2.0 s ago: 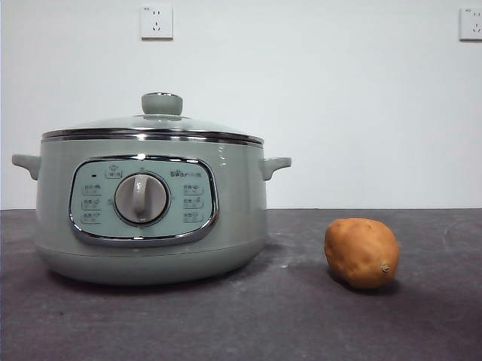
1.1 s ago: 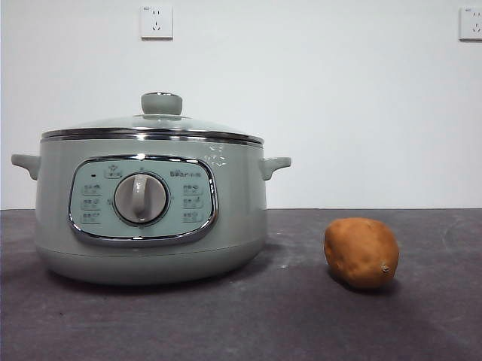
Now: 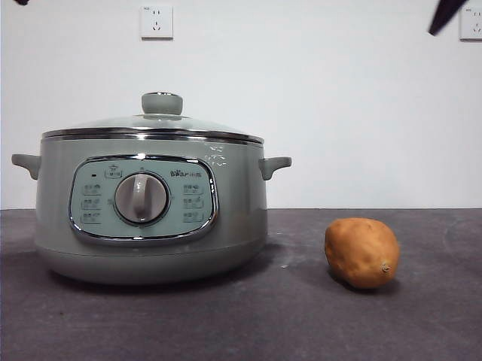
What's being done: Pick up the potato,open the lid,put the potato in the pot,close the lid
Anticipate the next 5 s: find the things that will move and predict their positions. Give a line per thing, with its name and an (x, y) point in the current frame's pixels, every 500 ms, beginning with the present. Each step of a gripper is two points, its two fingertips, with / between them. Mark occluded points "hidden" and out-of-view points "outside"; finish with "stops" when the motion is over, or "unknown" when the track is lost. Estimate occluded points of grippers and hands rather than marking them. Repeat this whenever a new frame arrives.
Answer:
orange-brown potato: (361, 253) (361, 253) (362, 253) (373, 246) (416, 157) (428, 146) (426, 145) (382, 130) (240, 109) hidden hidden
glass pot lid with knob: (153, 124) (153, 124) (153, 124) (153, 124) (153, 124) (153, 124) (152, 121) (123, 42) hidden hidden hidden
left gripper: (25, 4)/(60, 0) outside outside outside (84, 49)/(127, 16) (143, 113)/(190, 99) (146, 110)/(185, 107) (109, 20)/(154, 15) outside outside outside
right gripper: (431, 35)/(480, 56) (334, 153)/(418, 172) (314, 246)/(398, 252) (340, 241)/(402, 233) (378, 152)/(451, 147) (389, 141)/(463, 138) (388, 141)/(462, 137) (349, 124)/(416, 123) (214, 101)/(267, 111) (152, 155)/(200, 168) (135, 183)/(192, 198)

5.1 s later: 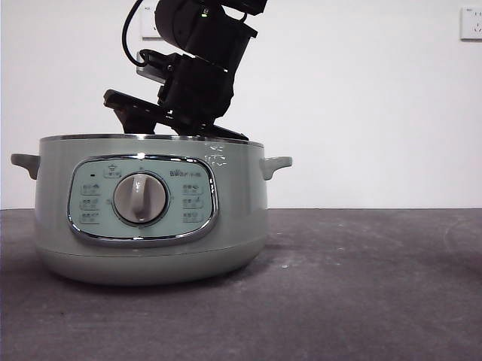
glass pot lid with knob: hidden hidden (116, 78) (152, 118) (149, 121) (151, 123) stops
left gripper: outside outside (110, 54)/(154, 55) (148, 105)/(188, 102) (144, 109)/(184, 107) (145, 112)/(185, 110) (141, 114)/(185, 111) outside outside outside (47, 21)/(53, 14)
right gripper: (132, 183)/(192, 199) (172, 73)/(227, 89) outside outside outside outside outside outside outside (424, 27)/(429, 32) (427, 36)/(432, 40)

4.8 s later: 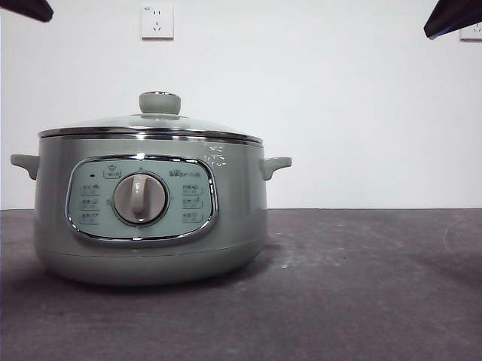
right gripper: (426, 35)/(432, 39) (428, 37)/(433, 41) (429, 38)/(434, 43) (429, 38)/(435, 43) (436, 36)/(441, 41) outside outside outside outside outside outside

